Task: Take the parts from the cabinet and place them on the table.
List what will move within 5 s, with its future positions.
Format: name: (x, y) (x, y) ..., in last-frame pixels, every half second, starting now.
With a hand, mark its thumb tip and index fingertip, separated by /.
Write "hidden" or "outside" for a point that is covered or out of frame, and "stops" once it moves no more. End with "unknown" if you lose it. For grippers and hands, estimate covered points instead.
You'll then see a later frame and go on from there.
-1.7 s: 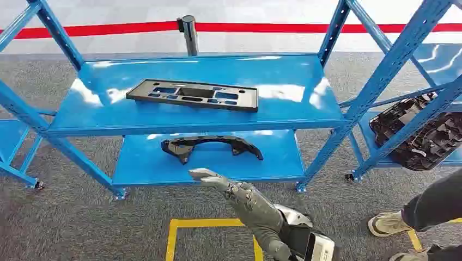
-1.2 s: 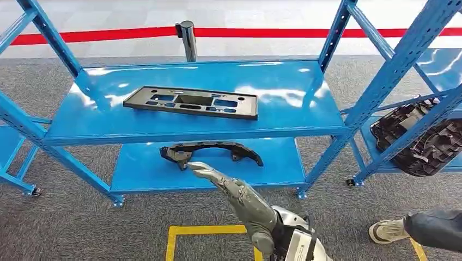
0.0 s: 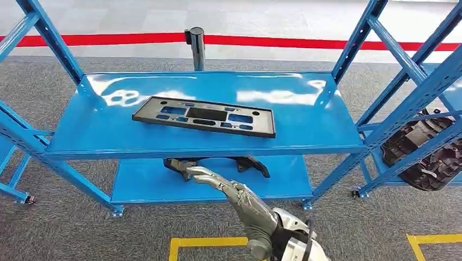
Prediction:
black license plate holder: (205, 117) (205, 126) (205, 135) (205, 145) (205, 154) stops
robot hand: (256, 252)/(188, 171) (254, 252)/(190, 174) (253, 250)/(193, 177) (251, 247)/(195, 175) (233, 232)/(193, 164) (203, 203)/(183, 146) (199, 190)/(175, 151) (210, 188)/(181, 156) (223, 180)/(199, 149) (229, 177)/(210, 148) (231, 178)/(217, 154)

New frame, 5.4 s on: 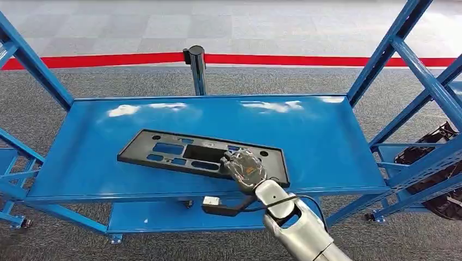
black license plate holder: (205, 158) (169, 160) (134, 163) (134, 183) (134, 204) (134, 221) (136, 220) (150, 192) (158, 187) (152, 183) (142, 189)
robot hand: (232, 179)/(222, 159) (231, 195)/(223, 176) (230, 212)/(224, 193) (235, 226)/(226, 207) (240, 241)/(228, 221) (244, 252)/(230, 232) (242, 249)/(231, 225) (236, 235)/(235, 208) (236, 225)/(233, 201) (236, 225)/(235, 200) (239, 231)/(236, 206)

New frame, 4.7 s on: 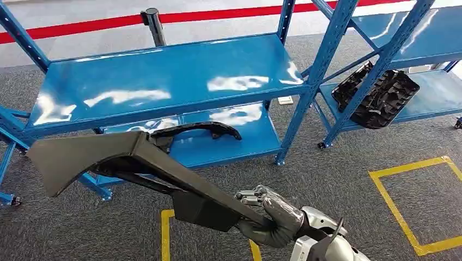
black license plate holder: (148, 182) (139, 195) (130, 203) (122, 210) (117, 216) (107, 224) (101, 232) (103, 236) (122, 227) (157, 192) (173, 176)
robot hand: (237, 225)/(237, 200) (240, 236)/(235, 210) (240, 240)/(237, 213) (240, 243)/(238, 215) (238, 246)/(236, 219) (235, 255)/(230, 231) (233, 260)/(227, 241) (235, 260)/(229, 245) (239, 256)/(231, 234) (245, 231)/(239, 210) (252, 220)/(247, 200)

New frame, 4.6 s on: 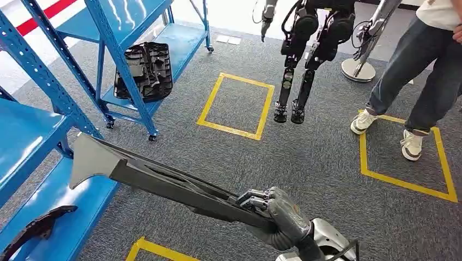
black license plate holder: (165, 183) (176, 175) (187, 166) (193, 162) (183, 165) (176, 168) (175, 167) (173, 166) (169, 174) (165, 179) (162, 178)
robot hand: (247, 225)/(240, 205) (254, 219)/(248, 199) (260, 213)/(256, 193) (266, 209)/(262, 190) (268, 217)/(260, 193) (269, 221)/(258, 195) (267, 220)/(258, 194) (265, 218)/(258, 193) (266, 226)/(257, 200) stops

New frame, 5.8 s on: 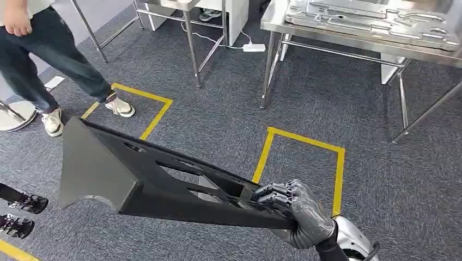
black license plate holder: (162, 180) (163, 173) (165, 164) (164, 163) (163, 164) (161, 165) (159, 168) (157, 169) (155, 169) (154, 167) (154, 165)
robot hand: (269, 228)/(258, 200) (268, 225)/(258, 197) (267, 220)/(258, 193) (264, 219)/(257, 193) (263, 219)/(256, 194) (262, 220)/(255, 195) (261, 220)/(254, 196) (261, 221)/(253, 196) (259, 220)/(253, 195) stops

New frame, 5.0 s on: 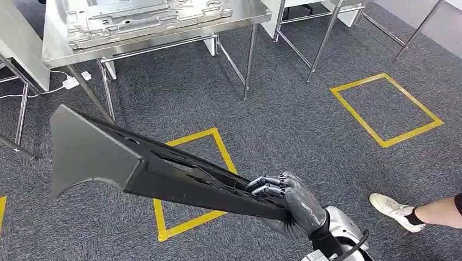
black license plate holder: (154, 165) (156, 164) (156, 165) (156, 165) (159, 164) (165, 165) (168, 166) (165, 175) (166, 172) (166, 166) (167, 156)
robot hand: (259, 218)/(252, 193) (259, 218)/(252, 193) (259, 218)/(252, 192) (259, 218)/(253, 192) (258, 218)/(252, 194) (254, 218)/(256, 195) (255, 218)/(259, 195) (255, 218)/(253, 197) (256, 215)/(254, 194) (255, 212)/(254, 191) (253, 208)/(255, 187)

